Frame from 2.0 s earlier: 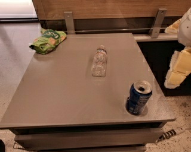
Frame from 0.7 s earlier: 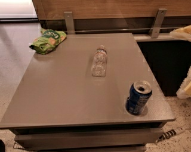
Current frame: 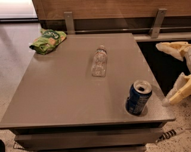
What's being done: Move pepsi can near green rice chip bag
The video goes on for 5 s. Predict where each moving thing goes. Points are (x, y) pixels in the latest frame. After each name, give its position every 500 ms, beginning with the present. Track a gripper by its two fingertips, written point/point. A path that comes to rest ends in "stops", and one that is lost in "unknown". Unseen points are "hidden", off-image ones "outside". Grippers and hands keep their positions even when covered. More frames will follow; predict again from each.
blue pepsi can: (138, 98) (138, 98) (138, 98) (138, 98) (138, 98) (138, 97) (138, 96) (139, 92) (142, 81) (145, 70) (149, 51)
robot gripper: (157, 46)/(164, 103) (159, 56)/(162, 110) (161, 65)/(162, 116) (155, 70)/(153, 121) (147, 73)/(144, 121) (142, 76)/(138, 110) (138, 80)/(132, 100) (138, 76)/(133, 95) (141, 66)/(136, 83) (145, 56)/(140, 70) (148, 39)/(144, 50)

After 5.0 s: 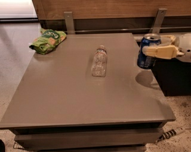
blue pepsi can: (149, 51) (137, 33) (121, 24) (104, 22) (87, 20) (84, 21) (76, 25) (70, 28) (64, 32) (61, 34) (63, 35)
robot gripper: (148, 39)/(144, 50) (135, 22)/(130, 31) (119, 14)/(114, 22) (102, 13)/(97, 20) (85, 11)/(80, 18) (82, 12)/(77, 20) (73, 16)/(69, 23) (67, 20)/(63, 27) (61, 23)/(56, 30) (57, 26)/(53, 33) (60, 27)/(55, 33)

